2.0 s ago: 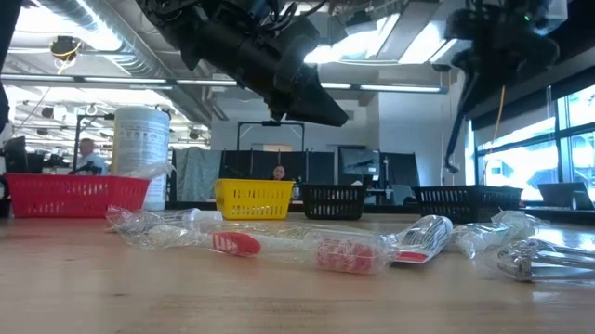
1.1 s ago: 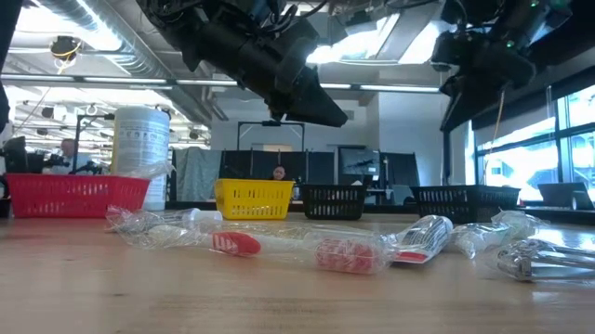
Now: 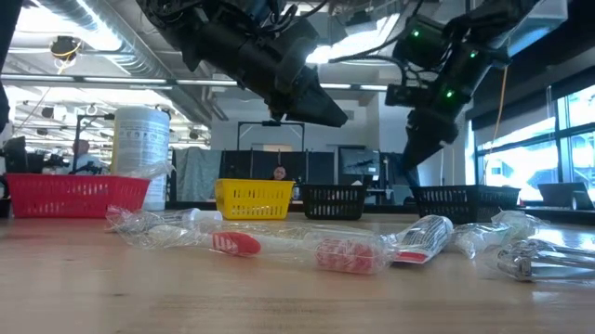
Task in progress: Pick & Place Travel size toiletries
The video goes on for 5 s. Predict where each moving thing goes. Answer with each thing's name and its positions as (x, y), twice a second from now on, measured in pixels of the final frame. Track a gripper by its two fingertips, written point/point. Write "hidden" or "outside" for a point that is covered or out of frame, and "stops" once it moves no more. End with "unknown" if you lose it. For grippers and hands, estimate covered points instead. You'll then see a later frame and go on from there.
black razor: (416, 186) (419, 184) (452, 180) hidden hidden hidden hidden hidden hidden hidden hidden
wrapped red and white toothbrush: (260, 244) (260, 244) (260, 244) (260, 244) (260, 244) (260, 244) (260, 244) (260, 244) (260, 244) (257, 239) (242, 217)
robot's left gripper: (342, 122)/(344, 120) (342, 122)/(344, 120) (340, 125)/(343, 123) (340, 125)/(343, 123) (340, 125)/(343, 123) (324, 143)/(325, 141) (272, 173)/(272, 171) (287, 147)/(285, 143) (275, 168)/(270, 164) (268, 226)/(261, 224) (264, 253)/(261, 254)
robot's right gripper: (399, 174)/(399, 170) (397, 172)/(397, 172) (436, 169)/(435, 167) (444, 184)/(437, 179) (402, 146)/(392, 149) (423, 148)/(405, 153) (431, 113)/(399, 125) (430, 119)/(403, 129) (436, 112)/(412, 122) (432, 109)/(411, 118) (429, 108)/(411, 116)

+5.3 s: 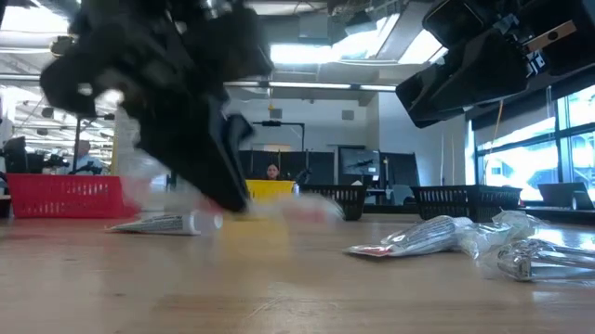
wrapped red and white toothbrush: (232, 203) (172, 127) (132, 143) (116, 165) (117, 170) stops
robot's left gripper: (244, 209)/(243, 209) (186, 105)/(186, 106) (147, 150)/(147, 150) (136, 164)/(136, 164) (136, 163)/(137, 164) (137, 154)/(141, 156) (179, 90)/(179, 82) (191, 92)/(189, 84) (191, 91)/(188, 82) (198, 78)/(195, 73) (213, 54)/(210, 50)
robot's right gripper: (430, 108)/(411, 117) (429, 110)/(413, 117) (427, 112)/(416, 117) (428, 111)/(415, 117) (423, 114)/(413, 118) (412, 119)/(399, 124) (410, 137)/(387, 144) (501, 133)/(457, 147) (573, 173)/(499, 187) (546, 160)/(492, 177) (567, 260)/(506, 252)

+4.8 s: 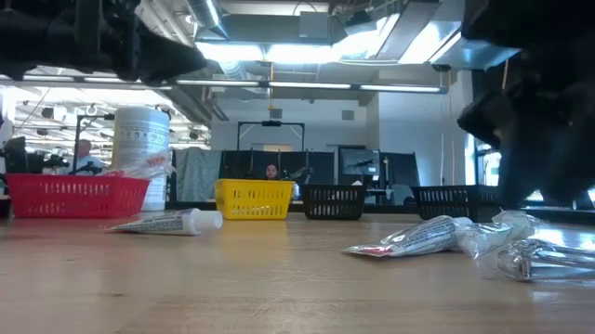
wrapped metal nail clipper: (547, 261) (543, 260) (466, 188) (383, 110) (330, 73) (307, 71) (306, 78) (304, 85) (299, 109) hidden hidden
robot's left gripper: (207, 61)/(205, 57) (214, 58)/(212, 53) (214, 59)/(212, 53) (222, 69)/(220, 61) (278, 82)/(282, 76) (314, 92)/(326, 88) (320, 84)/(329, 83) (322, 93)/(325, 93) (293, 143)/(295, 144) (252, 180)/(257, 181) (267, 176)/(274, 176)
robot's right gripper: (550, 196)/(501, 203) (559, 300)/(500, 279) (505, 254)/(487, 251) (355, 112)/(351, 109) (309, 60)/(308, 59) (292, 60)/(290, 61) (290, 70)/(289, 70) (292, 74)/(290, 74) (338, 136)/(334, 128) (350, 143)/(344, 139) (350, 142)/(345, 140)

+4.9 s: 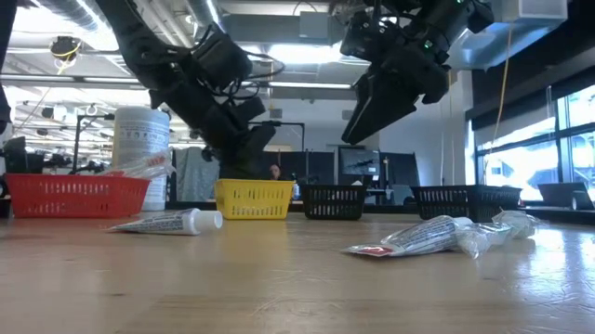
white toothpaste tube: (171, 223) (171, 223) (158, 220) (146, 217) (115, 224) (124, 222) (139, 220) hidden hidden hidden hidden
robot's left gripper: (265, 178)/(272, 178) (301, 147)/(306, 144) (304, 145)/(304, 139) (218, 208)/(206, 205) (185, 230)/(169, 235) (178, 233)/(170, 236) (253, 195)/(253, 194) (344, 107)/(346, 107) (373, 156)/(374, 155) (370, 146)/(375, 145) (343, 106)/(346, 102)
robot's right gripper: (350, 142)/(345, 140) (385, 157)/(377, 158) (499, 175)/(483, 178) (467, 162)/(450, 165) (459, 157)/(442, 161) (459, 157)/(442, 161) (458, 157)/(440, 160) (454, 155)/(436, 158) (456, 156)/(436, 158) (454, 156)/(436, 158) (469, 150)/(449, 154)

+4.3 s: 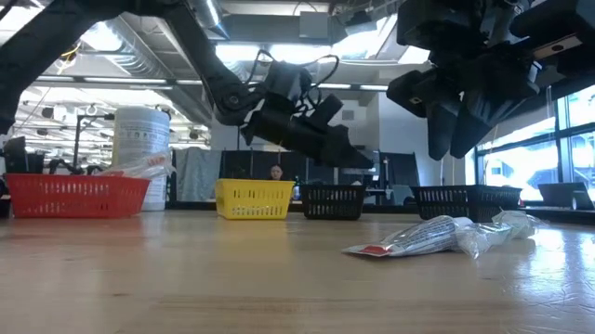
white and red toothpaste tube: (416, 238) (416, 238) (416, 238) (416, 238) (416, 238) (416, 238) (417, 238) (406, 238) (391, 237) (377, 235) (368, 234)
wrapped green and white toothbrush: (495, 233) (495, 233) (495, 233) (495, 233) (495, 233) (496, 233) (502, 234) (487, 235) (460, 222) (431, 207) (410, 196)
robot's left gripper: (368, 165)/(372, 165) (363, 105)/(367, 102) (332, 101)/(331, 94) (307, 107)/(308, 108) (301, 114)/(302, 116) (306, 114)/(310, 114) (308, 113)/(312, 112) (308, 112)/(312, 112) (334, 97)/(340, 94) (360, 177)/(366, 177) (379, 165)/(385, 155)
robot's right gripper: (455, 156)/(436, 158) (456, 154)/(439, 157) (507, 144)/(481, 150) outside outside (495, 165)/(475, 163) (502, 228)/(465, 223) (508, 249)/(478, 243) (469, 216)/(458, 214) (412, 187)/(411, 187) (406, 186)/(406, 186)

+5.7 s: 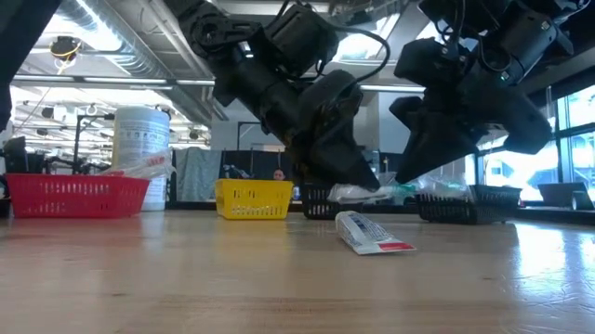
wrapped green and white toothbrush: (401, 190) (404, 181) (311, 148) (218, 116) (156, 107) (138, 133) (120, 159) (112, 175) (119, 176) (125, 177) (125, 177)
red plastic basket: (77, 196) (77, 196) (77, 196) (77, 196) (79, 196) (85, 196) (90, 196) (94, 196) stops
robot's left gripper: (369, 195)/(374, 188) (371, 193)/(371, 192) (329, 183)/(330, 183) (193, 100)/(193, 100) (126, 115)/(126, 115) (86, 146)/(86, 146) (86, 172)/(86, 172) (99, 192)/(101, 193) (116, 176)/(122, 180) (197, 121)/(201, 119) (266, 104)/(266, 98)
robot's right gripper: (398, 181)/(398, 181) (391, 175)/(389, 174) (394, 174)/(385, 170) (394, 171)/(382, 165) (395, 171)/(385, 168) (395, 170)/(385, 167) (393, 167)/(382, 164) (392, 166)/(381, 163) (393, 167)/(380, 163) (395, 168)/(380, 163) (395, 161)/(381, 160)

